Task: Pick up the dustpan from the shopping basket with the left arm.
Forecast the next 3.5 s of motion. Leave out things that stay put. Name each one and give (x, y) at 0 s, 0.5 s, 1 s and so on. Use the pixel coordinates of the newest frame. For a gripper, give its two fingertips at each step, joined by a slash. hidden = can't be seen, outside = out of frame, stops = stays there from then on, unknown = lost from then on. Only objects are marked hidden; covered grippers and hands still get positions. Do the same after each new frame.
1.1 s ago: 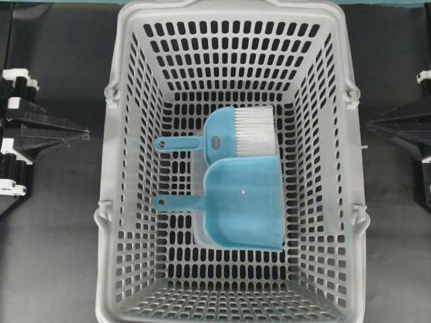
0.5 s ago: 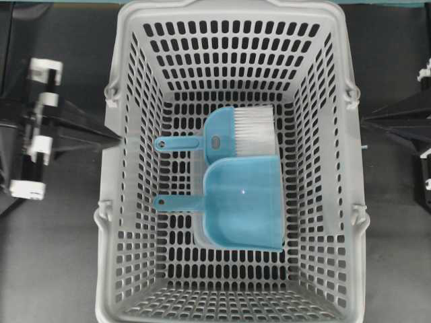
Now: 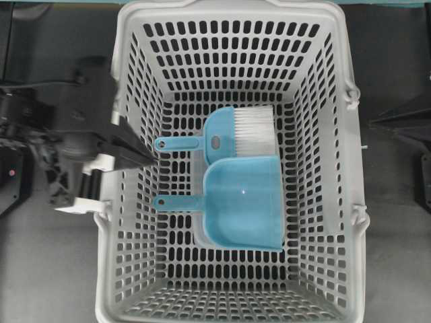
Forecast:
blue dustpan: (234, 203) (234, 203) (234, 203) (234, 203) (236, 207) (238, 173) (232, 158) (236, 159)
robot's left gripper: (155, 160)/(154, 165) (177, 153)/(173, 189) (190, 174)/(188, 226) (191, 189)/(188, 231) (191, 198)/(190, 218) (186, 171)/(186, 193) (172, 157)/(171, 180) (182, 156)/(182, 180)
robot's right gripper: (381, 137)/(381, 124) (387, 157)/(386, 96) (388, 156)/(387, 95) (388, 156)/(387, 96) (387, 158)/(385, 99) (398, 156)/(396, 97) stops

